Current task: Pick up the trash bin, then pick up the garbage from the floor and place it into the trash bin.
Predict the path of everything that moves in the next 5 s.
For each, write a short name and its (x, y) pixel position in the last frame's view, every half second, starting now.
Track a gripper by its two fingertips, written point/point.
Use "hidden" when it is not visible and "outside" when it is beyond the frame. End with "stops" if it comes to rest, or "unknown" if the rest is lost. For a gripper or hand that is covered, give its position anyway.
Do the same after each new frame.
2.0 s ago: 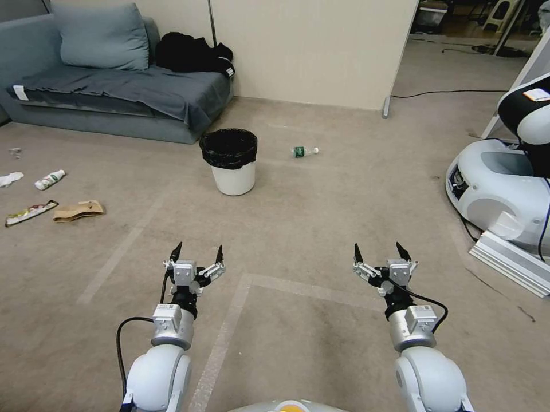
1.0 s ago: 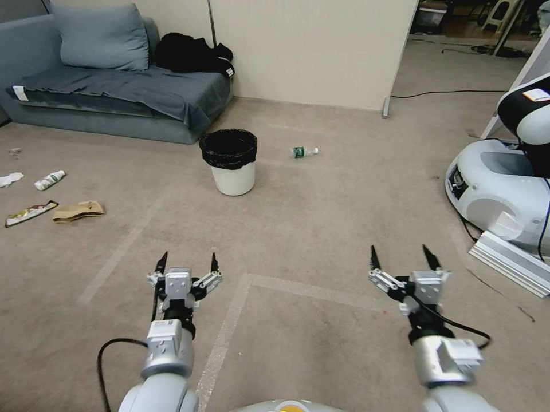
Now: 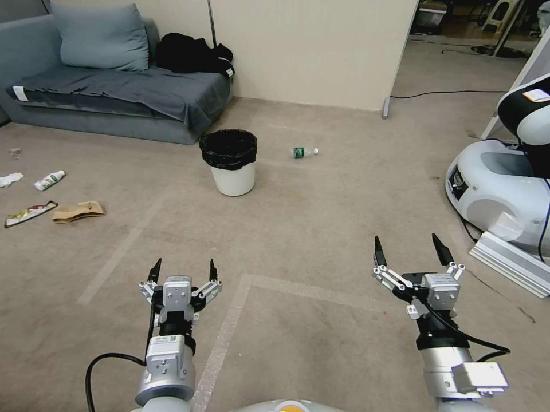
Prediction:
white trash bin with black liner: (229, 161) (226, 174) (222, 189) (214, 215) (205, 249) (197, 284) stops
clear water bottle with green label: (304, 152) (305, 161) (306, 173) (308, 192) (311, 216) (314, 240) stops
brown paper bag: (79, 211) (65, 227) (48, 248) (21, 284) (0, 319) hidden hidden hidden hidden hidden hidden
robot's left gripper: (160, 261)/(211, 260) (158, 260)/(209, 259) (154, 258)/(206, 256) (154, 257)/(206, 255) (149, 259)/(201, 254) (141, 259)/(195, 253) (114, 261)/(166, 247) (123, 270)/(165, 254) (131, 280)/(167, 265) (148, 283)/(166, 275) (159, 283)/(162, 281)
robot's right gripper: (432, 236)/(377, 239) (431, 238)/(377, 241) (435, 238)/(379, 241) (435, 238)/(380, 242) (434, 238)/(379, 242) (429, 237)/(373, 243) (430, 234)/(374, 240) (425, 233)/(370, 241) (421, 235)/(367, 243) (416, 236)/(363, 246) (415, 236)/(362, 246)

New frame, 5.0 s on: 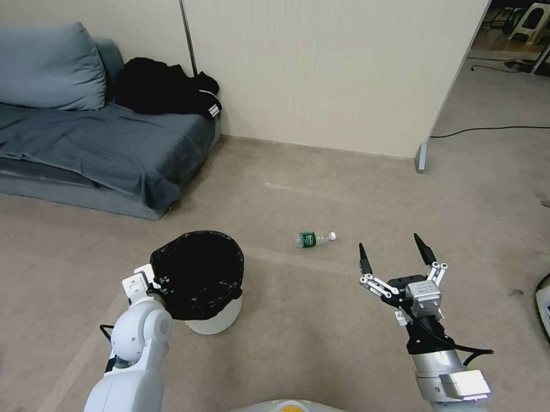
white trash bin with black liner: (198, 282) (198, 282) (198, 259) (208, 271) (216, 281) (217, 281) (217, 281) (215, 284) (214, 287) stops
clear water bottle with green label: (315, 239) (314, 239) (314, 239) (314, 239) (315, 249) (318, 267) (320, 279) (321, 283) stops
robot's left gripper: (159, 283)/(162, 281) (156, 281)/(158, 281) (148, 257)/(148, 256) (158, 269)/(159, 268) (164, 272)/(165, 272) (165, 273)/(165, 272) (165, 273)/(165, 273) (162, 273)/(163, 273) (164, 279)/(165, 278) stops
robot's right gripper: (415, 236)/(362, 246) (428, 230)/(372, 236) (427, 220)/(370, 225) (413, 226)/(358, 234) (415, 230)/(361, 236) (416, 231)/(363, 236) (412, 229)/(358, 237) (390, 196)/(346, 213) (335, 211)/(316, 240) (325, 261)/(324, 295) (313, 268)/(315, 300)

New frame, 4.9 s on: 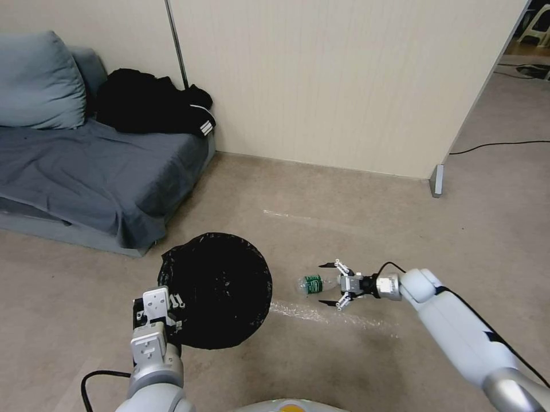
white trash bin with black liner: (215, 290) (214, 290) (214, 291) (215, 292) (216, 293) (217, 293) (220, 297) (225, 302) (225, 299) stops
clear water bottle with green label: (321, 283) (322, 283) (323, 285) (325, 289) (327, 293) (318, 280) (287, 243) (238, 258) (216, 285) (220, 297) (224, 310)
robot's left gripper: (165, 282)/(166, 282) (164, 281)/(165, 281) (162, 282)/(163, 282) (162, 284)/(162, 284) (166, 284)/(166, 284) (166, 285)/(167, 284) (172, 288)/(172, 288) (177, 292)/(178, 292) (176, 289)/(176, 289) (173, 285)/(173, 285) (172, 285)/(173, 284)
robot's right gripper: (319, 267)/(320, 301) (307, 263)/(305, 294) (313, 274)/(310, 304) (323, 281)/(319, 304) (323, 289)/(321, 299) (314, 266)/(311, 271) (288, 231)/(284, 237) (236, 256)/(231, 264) (220, 288)/(215, 296) (236, 284)/(222, 306) (248, 273)/(221, 319)

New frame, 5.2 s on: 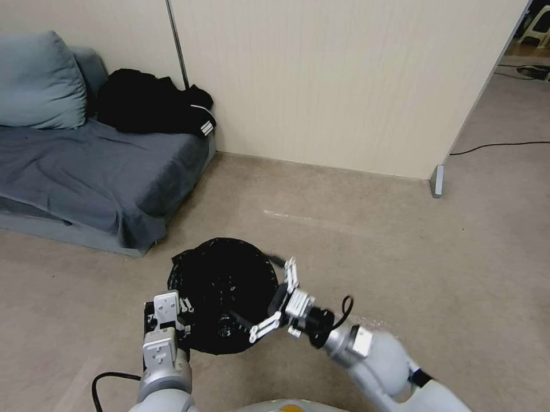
brown paper bag: hidden hidden hidden hidden (24, 324) (84, 287) (159, 240) (214, 226) (268, 216) (273, 217) (273, 218)
robot's right gripper: (252, 261)/(224, 308) (322, 205)/(276, 239) (341, 242)/(295, 260) (349, 240)/(304, 254) (353, 236)/(308, 249) (353, 232)/(308, 245) (351, 230)/(306, 244) (347, 230)/(302, 246) stops

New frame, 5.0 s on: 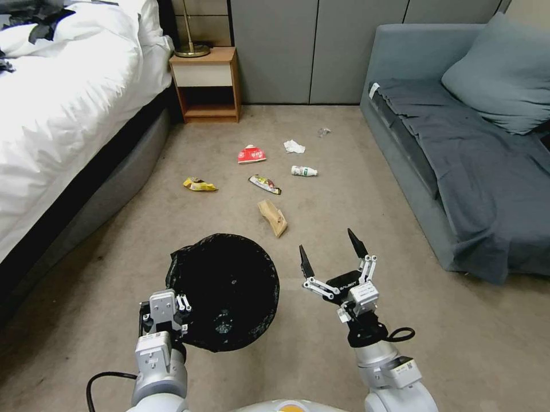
white trash bin with black liner: (223, 293) (223, 291) (223, 289) (221, 289) (212, 294) (202, 299) (191, 305) (199, 300) (217, 290) stops
clear water bottle with green label: (223, 318) (224, 317) (224, 315) (224, 314) hidden hidden hidden hidden (212, 296) stops
brown paper bag: (273, 218) (272, 247) (272, 307) (272, 323) stops
robot's right gripper: (348, 232)/(302, 248) (347, 231)/(302, 248) (344, 232)/(299, 249) (343, 226)/(298, 244) (328, 203)/(289, 214) (289, 220)/(257, 230) (272, 255)/(244, 267) (274, 267)/(247, 280) (279, 265)/(253, 278) (283, 276)/(258, 290) (284, 294)/(260, 311)

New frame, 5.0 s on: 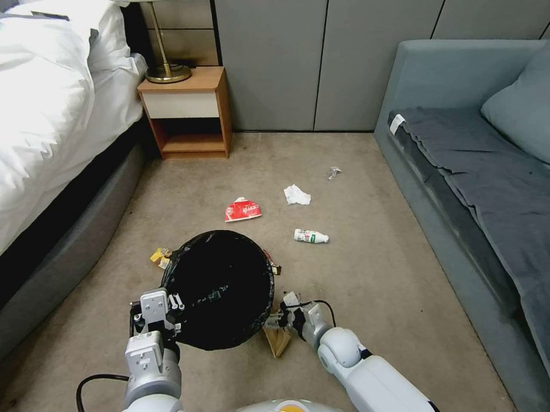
brown paper bag: (272, 324) (272, 324) (274, 323) (274, 314) (275, 296) (282, 241) (259, 198) (242, 222) (229, 262) (223, 288) (225, 292)
robot's right gripper: (284, 294)/(260, 311) (278, 307)/(255, 326) (284, 310)/(264, 327) (280, 309)/(271, 316) (278, 301)/(278, 301) (287, 244)/(287, 244) (286, 174)/(286, 175) (229, 272)/(229, 272) (232, 278)/(231, 278) (240, 262)/(225, 277) (253, 246)/(220, 280)

